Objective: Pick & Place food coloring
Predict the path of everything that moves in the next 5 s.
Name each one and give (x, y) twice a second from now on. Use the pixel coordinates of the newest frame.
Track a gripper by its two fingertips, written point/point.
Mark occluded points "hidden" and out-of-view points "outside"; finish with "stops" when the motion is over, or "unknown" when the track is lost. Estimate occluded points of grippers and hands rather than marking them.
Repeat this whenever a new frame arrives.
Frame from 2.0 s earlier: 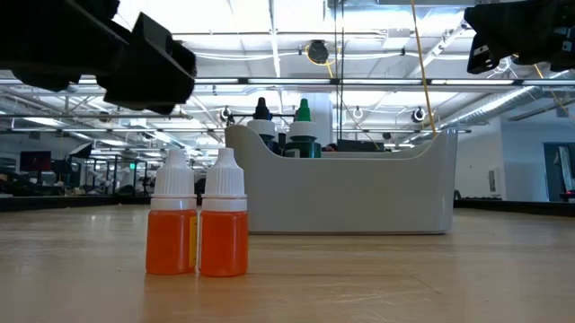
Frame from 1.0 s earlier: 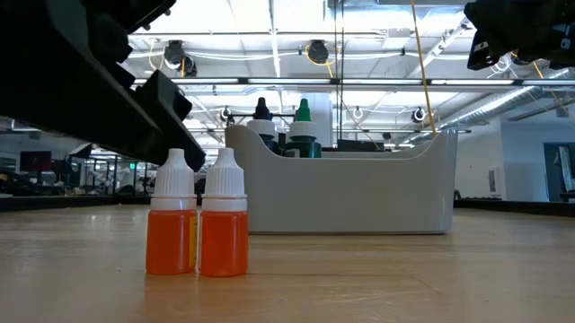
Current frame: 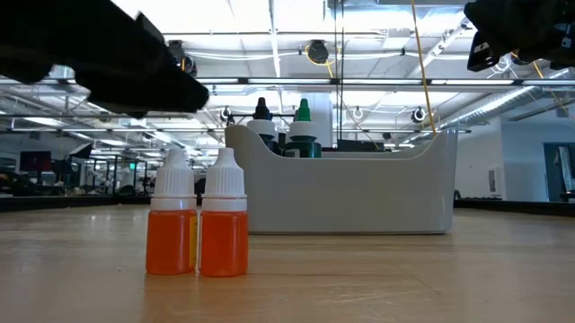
red food coloring bottle with white cap: (172, 217) (171, 218) (169, 220) (169, 220) (174, 219) (188, 208) (165, 134) (234, 40) (467, 237) hidden hidden
red food coloring bottle with white cap: (224, 218) (224, 218) (224, 218) (224, 218) (240, 217) (325, 221) (398, 241) (383, 240) (391, 240) (383, 240) (383, 240)
robot's left gripper: (208, 103)/(159, 68) (189, 179)/(136, 174) (208, 179)/(158, 171) (203, 198)/(158, 192) (196, 198)/(168, 194) (174, 199)/(156, 196) (165, 140)/(149, 134) outside outside (124, 35)/(122, 35) (146, 93)/(138, 92)
robot's right gripper: (473, 5)/(473, 5) (473, 5)/(473, 5) (473, 5)/(473, 5) (473, 5)/(473, 5) (473, 5)/(473, 5) (473, 5)/(473, 5) (473, 6)/(473, 6) (473, 8)/(473, 8) (472, 10)/(472, 10) (472, 14)/(472, 14) (464, 22)/(464, 22)

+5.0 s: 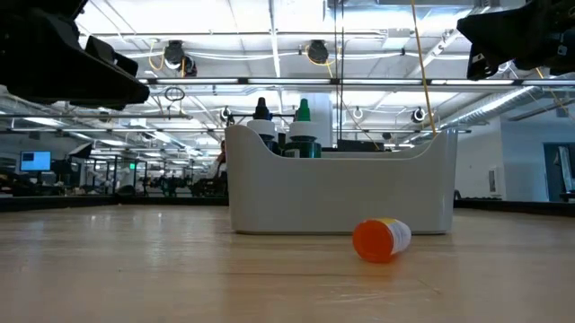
robot's left gripper: (146, 93)/(138, 92) (154, 89)/(147, 87) (155, 88)/(147, 86) (155, 87)/(147, 85) (164, 64)/(157, 61) (170, 68)/(164, 65) (169, 72)/(163, 69) (168, 74)/(162, 71) (169, 74)/(163, 71) (171, 64)/(165, 60) outside
robot's right gripper: (464, 22)/(464, 22) (463, 25)/(463, 25) (467, 4)/(467, 4) outside outside outside outside outside outside outside outside

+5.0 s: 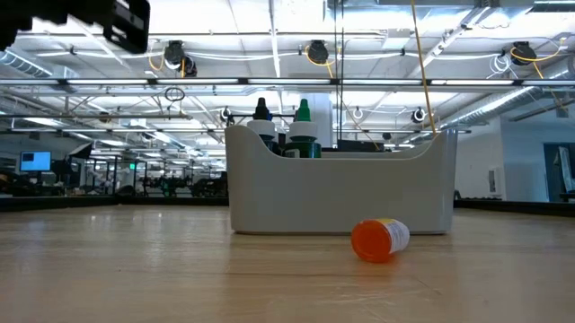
robot's right gripper: outside outside outside outside outside outside outside (242, 2)/outside (241, 12)/(240, 0) (241, 12)/outside outside

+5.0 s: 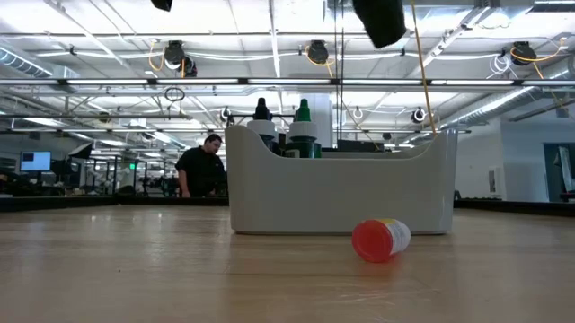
robot's right gripper: outside outside outside outside outside/(281, 6) outside/(277, 1) outside outside/(277, 1) outside outside (345, 21)/(343, 28)

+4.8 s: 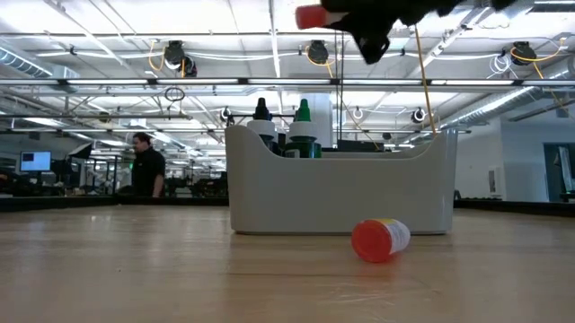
red food coloring bottle with white cap: (322, 15) (358, 52) (384, 122) (389, 151) (390, 170) (379, 102) (394, 151) (389, 165) hidden hidden hidden
robot's right gripper: (315, 13)/(313, 22) (364, 52)/(361, 55) (385, 131)/(379, 133) (400, 163)/(393, 163) (398, 171)/(393, 172) (384, 113)/(380, 116) (404, 155)/(398, 156) (399, 169)/(393, 169) (397, 175)/(390, 175) (387, 176)/(381, 176) (403, 207)/(398, 205)

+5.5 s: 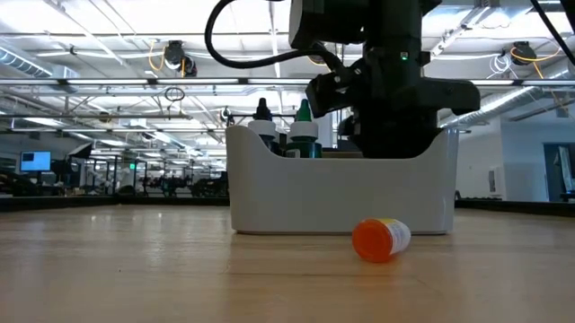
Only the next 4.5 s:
robot's left gripper: outside outside outside (287, 11)/outside outside outside (263, 3)/outside stops
robot's right gripper: (403, 212)/(391, 208) (392, 118)/(378, 121) outside (429, 70)/(429, 70) (416, 114)/(416, 114) (436, 212)/(402, 200) (449, 226)/(377, 201) (417, 246)/(359, 219) (430, 277)/(369, 247) outside/(372, 294)

